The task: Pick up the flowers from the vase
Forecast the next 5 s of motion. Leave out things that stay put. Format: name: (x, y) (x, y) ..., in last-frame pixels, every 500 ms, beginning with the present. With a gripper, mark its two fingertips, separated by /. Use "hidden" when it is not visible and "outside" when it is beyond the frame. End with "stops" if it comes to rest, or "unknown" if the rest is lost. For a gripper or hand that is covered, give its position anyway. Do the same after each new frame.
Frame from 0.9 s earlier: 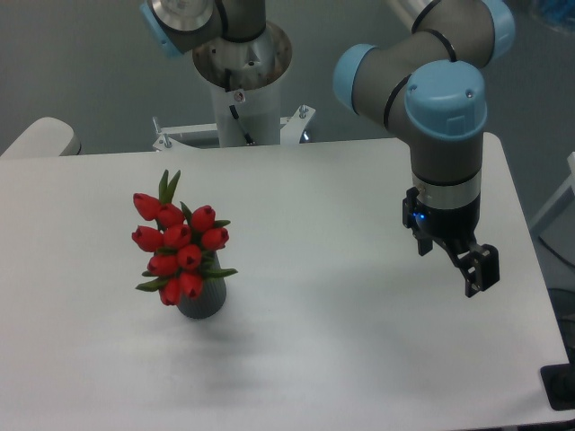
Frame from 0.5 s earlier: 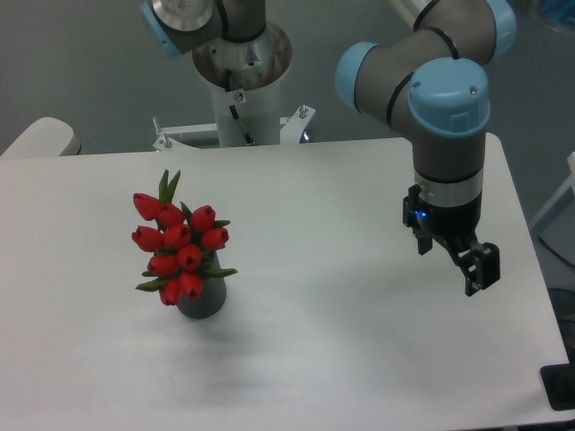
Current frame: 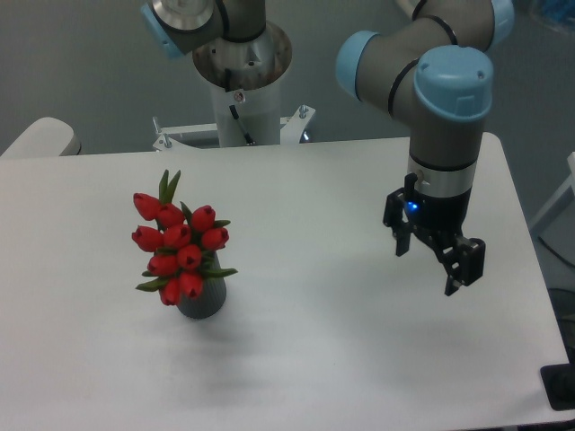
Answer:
red tulip bouquet: (180, 245) (180, 245) (180, 245) (180, 245) (180, 245) (180, 245) (178, 246) (173, 248) (176, 248) (176, 233) (190, 197)
gripper: (472, 286)/(425, 251) (425, 279)/(370, 250) (346, 256)/(296, 229) (279, 259)/(234, 224) (243, 255)/(201, 217) (227, 264)/(188, 226) (215, 274)/(176, 235) (199, 275)/(180, 256) (199, 272)/(187, 261) (205, 269)/(191, 257) (205, 241)/(190, 228)

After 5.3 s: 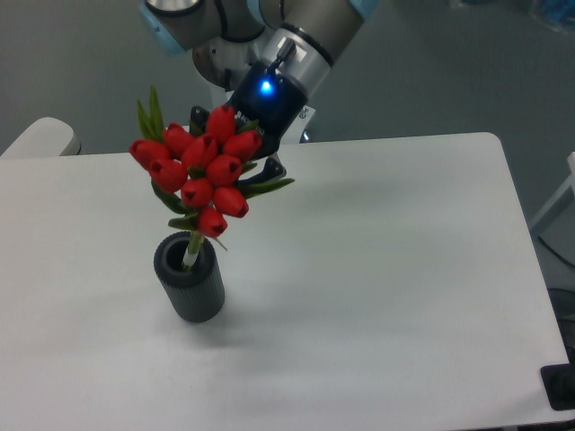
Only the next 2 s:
red tulip bouquet: (201, 170) (226, 154) (296, 171) (381, 245) (447, 303)
gripper: (220, 217)/(203, 205) (231, 196)/(212, 184) (313, 217)/(292, 206) (415, 301)/(393, 291) (464, 333)/(442, 325)

